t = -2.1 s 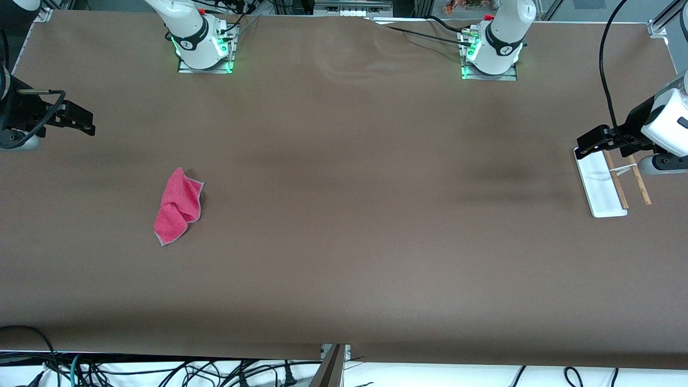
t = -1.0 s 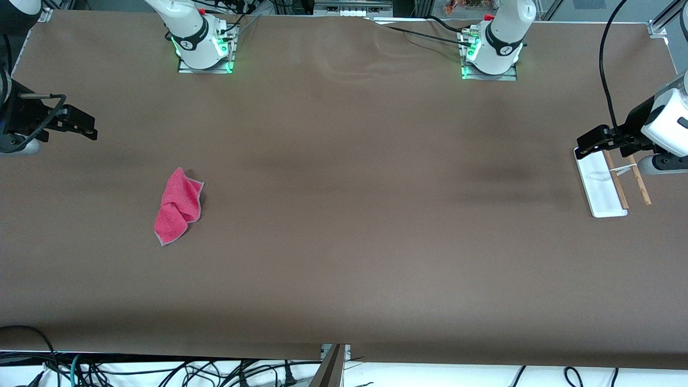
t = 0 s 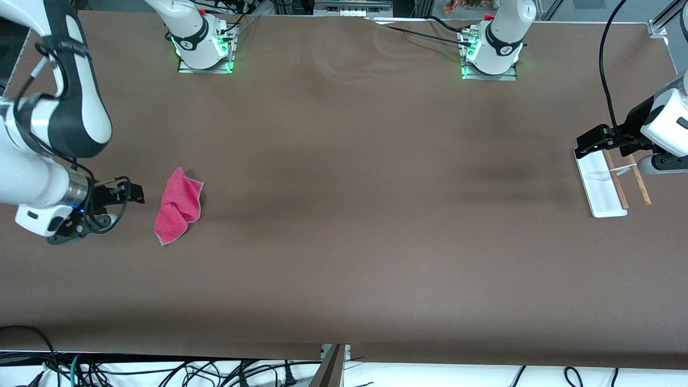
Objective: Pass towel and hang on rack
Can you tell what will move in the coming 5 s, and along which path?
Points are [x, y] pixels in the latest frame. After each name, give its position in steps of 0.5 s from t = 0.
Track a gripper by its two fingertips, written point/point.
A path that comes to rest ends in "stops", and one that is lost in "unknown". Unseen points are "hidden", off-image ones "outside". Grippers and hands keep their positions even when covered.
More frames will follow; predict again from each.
pink towel: [178, 205] [178, 205] [178, 205] [178, 205] [178, 205] [179, 211] [180, 233] [181, 254] [233, 242] [308, 214] [355, 190]
robot's left gripper: [577, 154]/[620, 152] [577, 154]/[620, 152] [577, 154]/[619, 152] [577, 154]/[619, 152] [577, 154]/[619, 152] [577, 154]/[619, 152] [577, 154]/[619, 152] [577, 154]/[620, 152] [572, 155]/[614, 154] [548, 171]/[586, 170] [498, 176]/[528, 188]
robot's right gripper: [106, 212]/[140, 201] [125, 235]/[152, 217] [141, 246]/[164, 225] [146, 249]/[169, 229] [155, 246]/[168, 235] [161, 242]/[164, 239] [157, 248]/[157, 247] [146, 244]/[147, 244] [208, 219]/[208, 219] [298, 191]/[299, 191] [365, 166]/[365, 166]

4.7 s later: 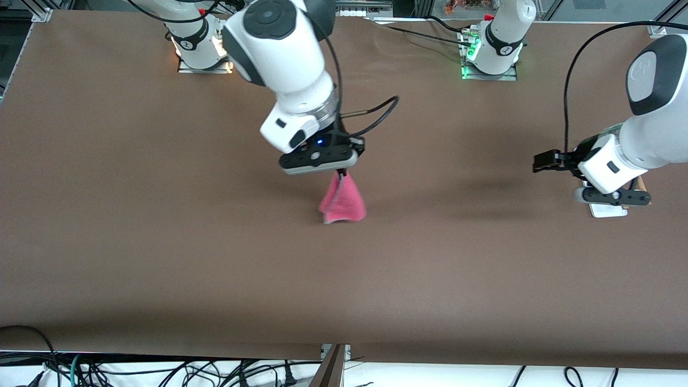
pink towel: [343, 201] [366, 180] [392, 173] [398, 173] [393, 173] [393, 175] [393, 177] [402, 185] [452, 198] [538, 192] [607, 185]
robot's left gripper: [531, 168]/[568, 172] [481, 183]/[506, 199] [447, 173]/[460, 200] [425, 168]/[434, 198] [399, 172]/[408, 202] [394, 189]/[397, 200] [396, 195]/[396, 196] [407, 200]/[407, 201] [465, 207]/[465, 208] [568, 201]/[569, 202] [627, 190]/[627, 191]
robot's right gripper: [342, 174]/[343, 174] [385, 154]/[386, 154] [407, 143]/[408, 143] [408, 143]/[409, 143] [408, 143]/[409, 143] [408, 143]/[409, 143] [408, 143]/[409, 143] [396, 146]/[418, 139] [321, 168]/[363, 159] [205, 214]/[248, 208] [80, 218]/[126, 215]

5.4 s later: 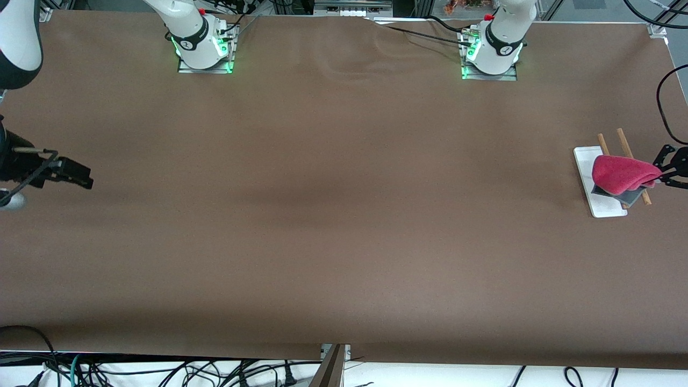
robot's left gripper: [646, 183]/[647, 184] [657, 178]/[657, 179] [653, 182]/[654, 183] [656, 176]/[660, 182] [665, 173]/[683, 197] outside outside outside [664, 184]/outside [622, 155]/[664, 177] [592, 147]/[633, 154]
robot's right gripper: [44, 182]/[89, 184] [51, 155]/[94, 156] [23, 137]/[68, 141] [23, 134]/[70, 137] [24, 136]/[70, 138] [25, 136]/[71, 138] [29, 137]/[76, 138] stops

